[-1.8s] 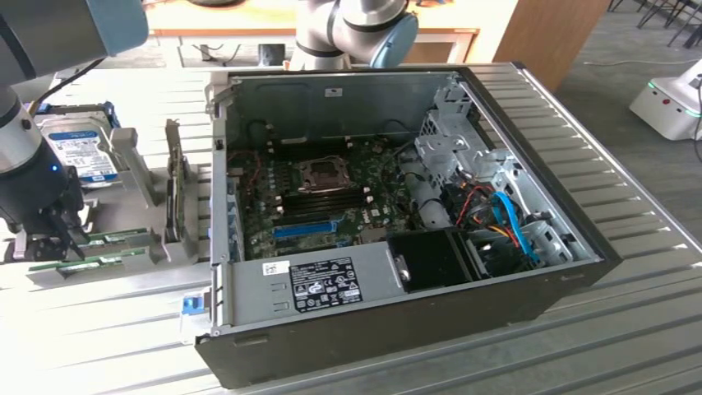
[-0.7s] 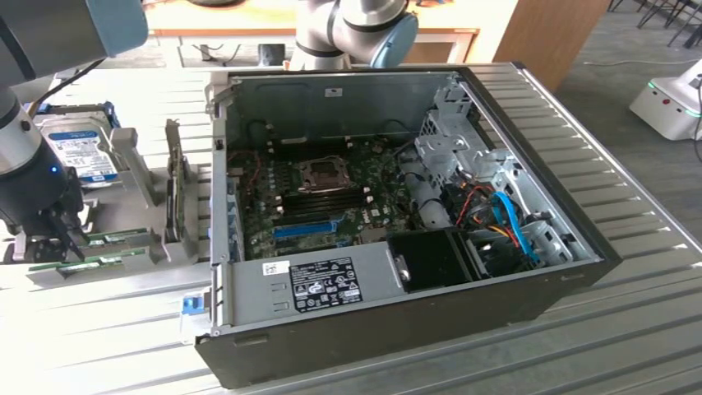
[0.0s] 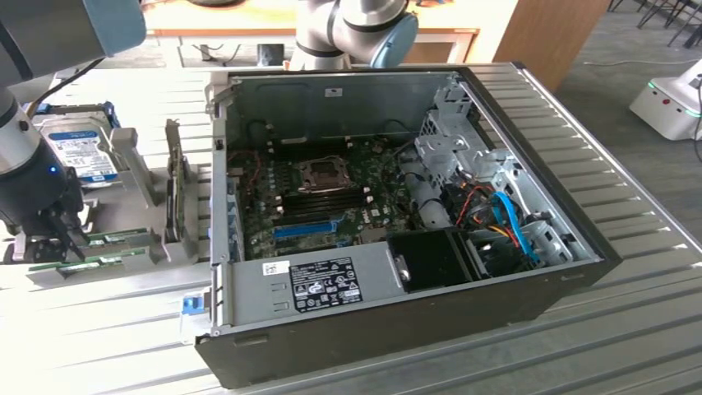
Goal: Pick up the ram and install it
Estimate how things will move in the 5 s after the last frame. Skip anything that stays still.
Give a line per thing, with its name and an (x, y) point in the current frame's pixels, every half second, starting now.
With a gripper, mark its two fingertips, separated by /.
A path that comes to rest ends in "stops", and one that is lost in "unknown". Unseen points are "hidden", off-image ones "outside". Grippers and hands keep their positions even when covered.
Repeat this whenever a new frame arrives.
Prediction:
black robot gripper: (72, 261)/(82, 242) (72, 261)/(82, 242) (74, 261)/(84, 242) (77, 260)/(87, 242) (81, 260)/(90, 241) (87, 260)/(95, 241) (92, 259)/(100, 240) (96, 259)/(103, 240) stops

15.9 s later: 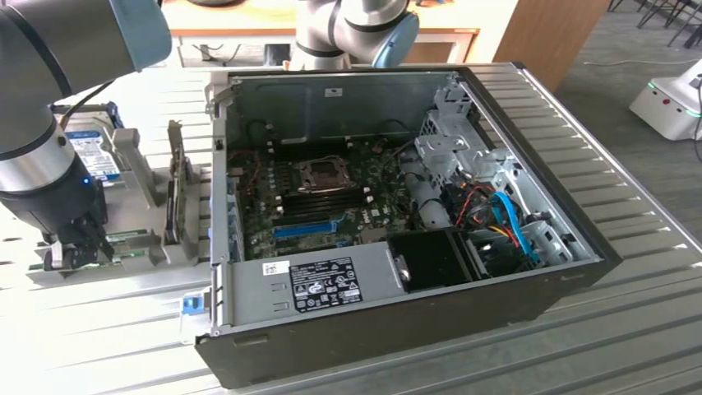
green RAM stick: (91, 262) (90, 262) (90, 261) (89, 260) (88, 260) (88, 259) (87, 258) (85, 257) (84, 255) (81, 253) (79, 250)
black robot gripper: (103, 261)/(105, 256) (102, 260)/(105, 255) (102, 260)/(104, 254) (101, 259)/(103, 253) (100, 259)/(103, 253) (100, 258)/(102, 253) (99, 257)/(101, 252) (98, 256)/(100, 250) (96, 254)/(98, 248) (95, 251)/(97, 246) (92, 249)/(95, 243)

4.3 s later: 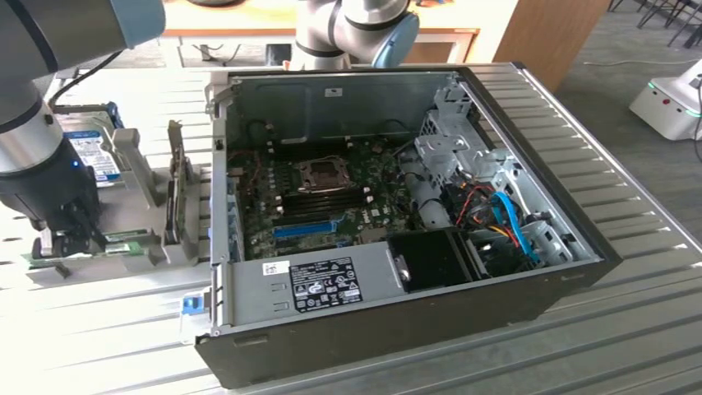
green RAM stick: (82, 253) (80, 251) (78, 248) (73, 243) (69, 238) (65, 233) (61, 228) (57, 223) (54, 216) (51, 210) (47, 204)
black robot gripper: (95, 252)/(98, 247) (93, 250)/(95, 245) (91, 247)/(93, 241) (86, 241)/(89, 236) (82, 236)/(84, 230) (78, 230)/(81, 225) (74, 225)/(77, 219) (69, 219)/(73, 214) (66, 213)/(69, 208) (62, 207)/(65, 201) (58, 201)/(61, 195)

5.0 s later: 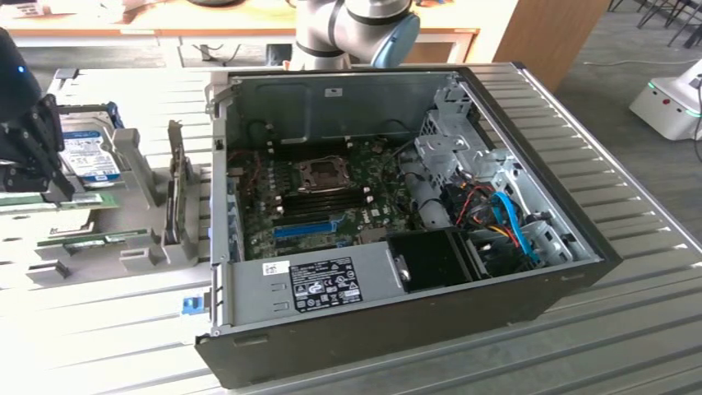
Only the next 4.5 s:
green RAM stick: (47, 204) (43, 198) (40, 191) (37, 185) (34, 180) (31, 173) (28, 168) (25, 162) (23, 157) (23, 156)
black robot gripper: (58, 201)/(61, 195) (54, 195)/(57, 189) (49, 188)/(52, 182) (45, 183)/(48, 177) (41, 178)/(44, 172) (38, 171)/(41, 166) (34, 166)/(37, 160) (30, 160)/(33, 154) (27, 155)/(31, 149) (27, 154)/(31, 148)

